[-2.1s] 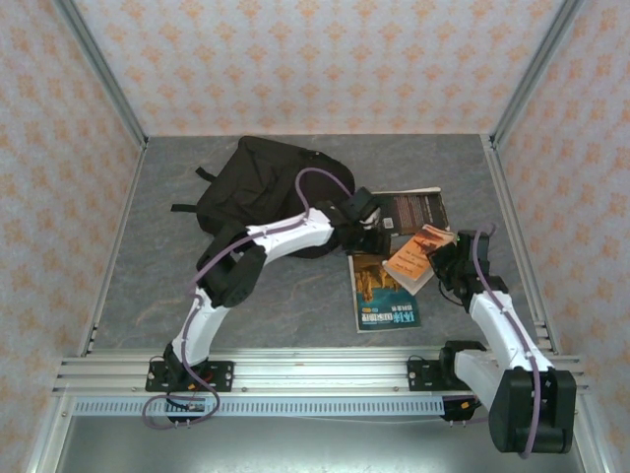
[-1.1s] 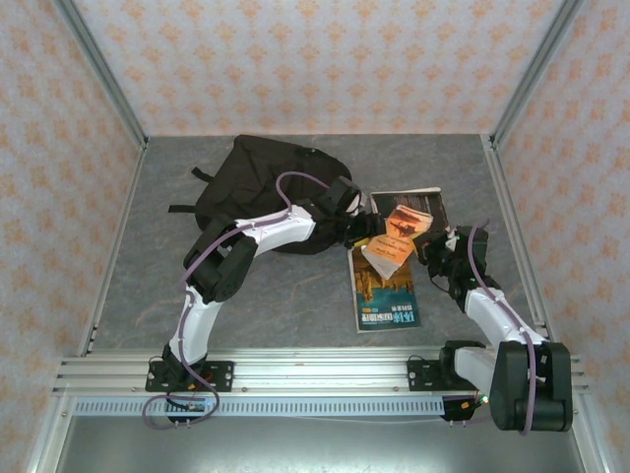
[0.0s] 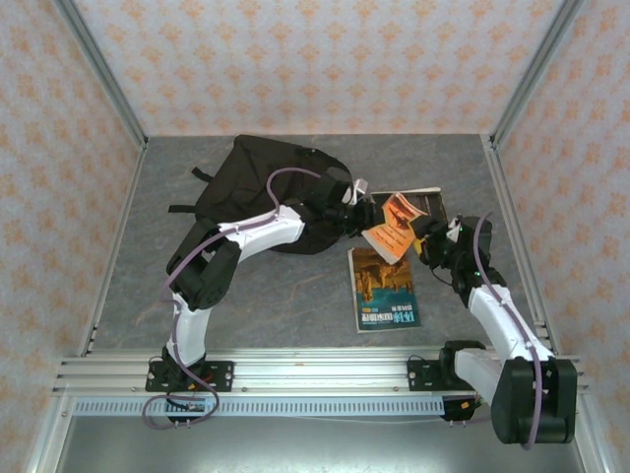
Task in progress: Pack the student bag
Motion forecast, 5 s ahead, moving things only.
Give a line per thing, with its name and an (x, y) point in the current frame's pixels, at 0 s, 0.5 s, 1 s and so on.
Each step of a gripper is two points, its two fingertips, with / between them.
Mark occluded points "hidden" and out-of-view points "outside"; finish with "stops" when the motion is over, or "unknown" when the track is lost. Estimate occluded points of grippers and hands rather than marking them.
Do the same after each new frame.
orange paperback book: (396, 228) (380, 222) (316, 191) (329, 238) (328, 248) (334, 258) (337, 259) (373, 225) (394, 231) (414, 236) (412, 235)
left gripper: (384, 217)/(380, 222) (371, 211)/(369, 216) (312, 194)/(309, 199) (323, 235)/(320, 238) (320, 246)/(317, 248) (326, 256)/(322, 252) (329, 255)/(321, 242) (322, 213)/(320, 221) (339, 203)/(335, 207) (355, 193)/(349, 194) (353, 186)/(347, 186)
right gripper: (408, 222)/(414, 243) (413, 205)/(420, 222) (400, 194)/(412, 212) (366, 206)/(363, 219) (376, 203)/(364, 220) (376, 219)/(353, 243) (365, 236)/(351, 246) (392, 216)/(387, 220) (405, 224)/(401, 229) (417, 233)/(414, 238) (415, 231)/(412, 236)

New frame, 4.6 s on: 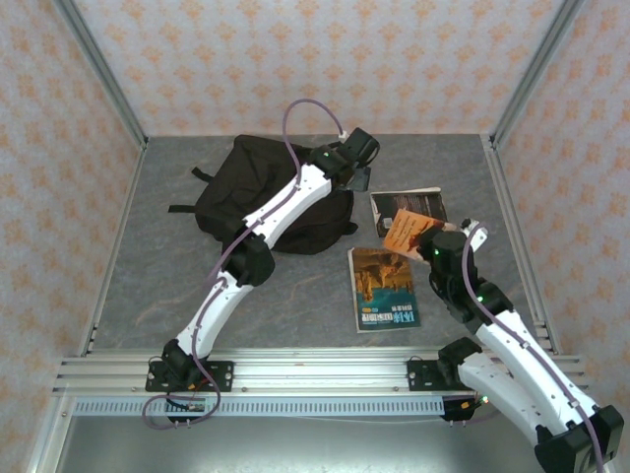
black backpack: (273, 194) (273, 194) (273, 194) (275, 195) (277, 199) (277, 201) (278, 203) (280, 205) (283, 208) (278, 206) (264, 206)
orange paperback book: (418, 237) (411, 234) (403, 231) (384, 220) (349, 200) (332, 188) (326, 186) (318, 186) (309, 187) (295, 184) hidden
left gripper: (358, 191)/(352, 191) (351, 184)/(346, 184) (344, 178)/(339, 178) (337, 171)/(332, 172) (331, 166)/(327, 167) (322, 175)/(318, 177) (313, 180)/(309, 183) (306, 177)/(303, 180) (299, 173)/(296, 177) (295, 169)/(292, 173) (287, 162)/(284, 166)
right gripper: (419, 235)/(416, 239) (414, 231)/(411, 236) (409, 227)/(406, 232) (394, 215)/(392, 220) (367, 191)/(364, 196) (354, 179)/(352, 184) (347, 178)/(346, 184) (339, 179)/(338, 185) (331, 180)/(330, 186) (308, 176)/(307, 182) (288, 169)/(288, 176)

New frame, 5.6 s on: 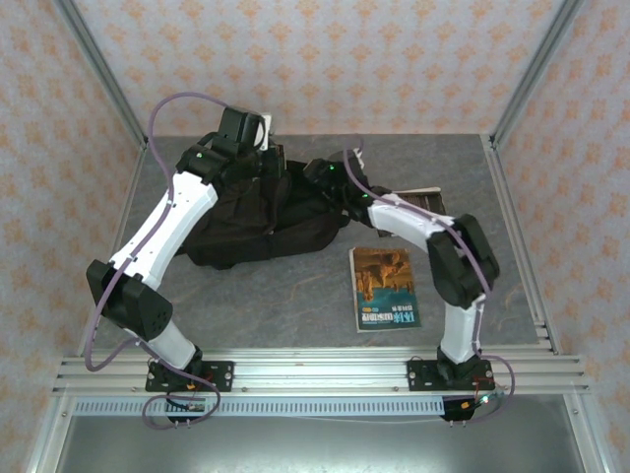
teal and gold book: (384, 290) (384, 290) (384, 289) (384, 289) (386, 289) (388, 288) (388, 287) (385, 284) (378, 280) (378, 274) (376, 271)
left gripper: (283, 162)/(281, 166) (295, 192)/(291, 195) (298, 196)/(294, 199) (301, 194)/(297, 197) (314, 195)/(310, 198) (330, 205)/(327, 210) (364, 253)/(360, 263) (380, 272)/(374, 280) (374, 270)/(370, 276) (374, 266)/(371, 272) (377, 263)/(373, 269)
right gripper: (305, 169)/(306, 180) (342, 205)/(341, 219) (343, 232)/(347, 248) (338, 252)/(348, 269) (348, 251)/(354, 263) (358, 250)/(361, 258) (366, 248)/(369, 254) (368, 245)/(371, 251) (368, 238)/(374, 250) (397, 245)/(406, 264) (402, 239)/(409, 264)

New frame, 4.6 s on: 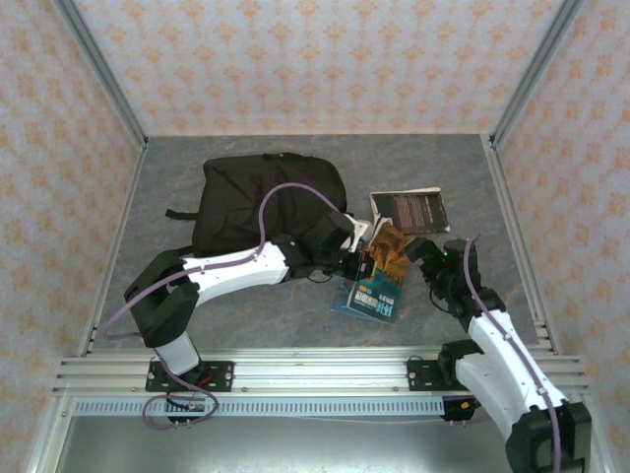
teal and gold book: (378, 273) (376, 270) (381, 263) (382, 263) (382, 263) (383, 253) (383, 230) (386, 218) (386, 211) (380, 213) (351, 200)
left gripper: (375, 265)/(371, 271) (377, 262)/(373, 268) (380, 257)/(376, 263) (377, 257)/(373, 263) (368, 251)/(365, 259) (366, 234)/(353, 249) (378, 213)/(352, 234) (379, 201)/(362, 216) (377, 196)/(367, 206) (367, 198)/(363, 205) (334, 188)/(331, 194)
right gripper: (405, 247)/(414, 267) (402, 236)/(408, 263) (396, 235)/(408, 266) (400, 247)/(407, 264) (404, 253)/(408, 260) (405, 236)/(409, 243) (405, 212)/(409, 219) (410, 201)/(413, 209) (412, 196)/(415, 204) (407, 199)/(411, 214) (403, 196)/(407, 222)

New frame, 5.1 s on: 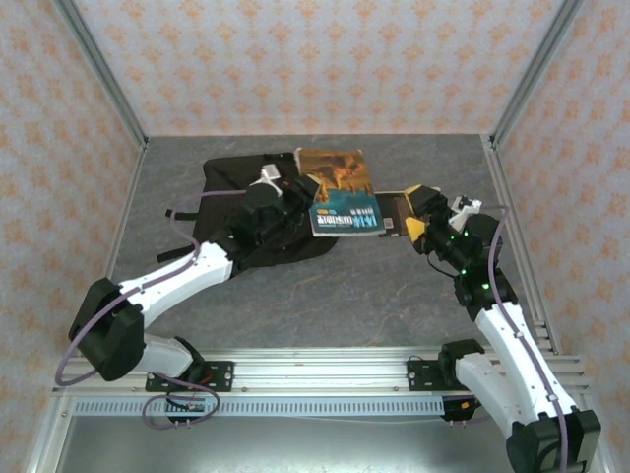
black backpack: (268, 209) (268, 209) (268, 209) (268, 209) (268, 209) (268, 209) (268, 209) (268, 209) (267, 219) (266, 236) (269, 241)
teal and gold book: (341, 193) (338, 187) (343, 185) (365, 190) (402, 205) (415, 212) (415, 213) (415, 214) (410, 217) (401, 222) (398, 231)
left gripper: (321, 183)/(319, 189) (320, 183)/(318, 188) (324, 180)/(322, 186) (335, 169)/(332, 178) (353, 176)/(346, 184) (362, 209)/(350, 208) (359, 210)/(349, 209) (356, 211)/(349, 210) (347, 225)/(342, 226) (335, 247)/(331, 250) (336, 253)/(332, 257)
right gripper: (404, 192)/(406, 220) (366, 187)/(370, 221) (363, 190)/(366, 208) (374, 201)/(378, 209) (402, 219)/(405, 226) (412, 225)/(415, 232) (412, 226)/(415, 233) (412, 226)/(415, 233) (410, 230)/(413, 237) (405, 235)/(408, 242) (404, 242)/(407, 249)

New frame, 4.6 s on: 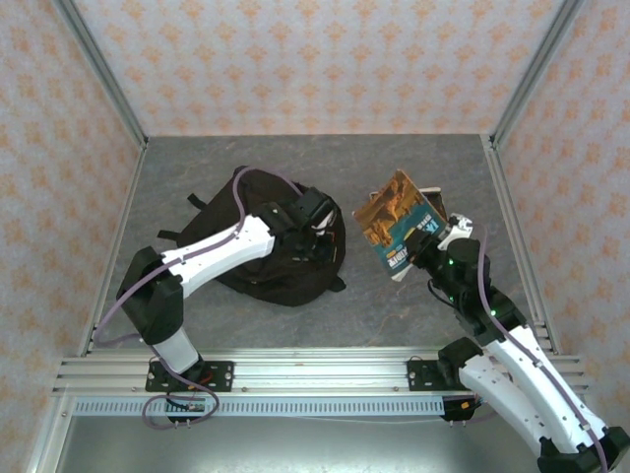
black backpack: (266, 239) (270, 242) (272, 244) (273, 245) (272, 248) (272, 250) (274, 250) (276, 250) (272, 245) stops
teal and gold book: (400, 223) (398, 233) (397, 239) (388, 241) (367, 243) (345, 245) (318, 237) (291, 229) hidden (258, 223) (262, 224)
left gripper: (333, 251)/(329, 255) (337, 254)/(333, 258) (340, 255)/(336, 259) (332, 249)/(328, 253) (310, 232)/(307, 237) (288, 215)/(286, 221) (291, 210)/(289, 216) (294, 205)/(293, 211) (296, 200)/(294, 206) (289, 194)/(287, 200) (285, 195)/(283, 201)
right gripper: (405, 236)/(408, 243) (403, 244)/(406, 251) (402, 249)/(405, 256) (396, 249)/(399, 256) (382, 247)/(385, 253) (367, 244)/(371, 250) (338, 235)/(342, 241) (309, 225)/(312, 231) (284, 217)/(287, 223) (289, 213)/(293, 229) (318, 207)/(326, 224)

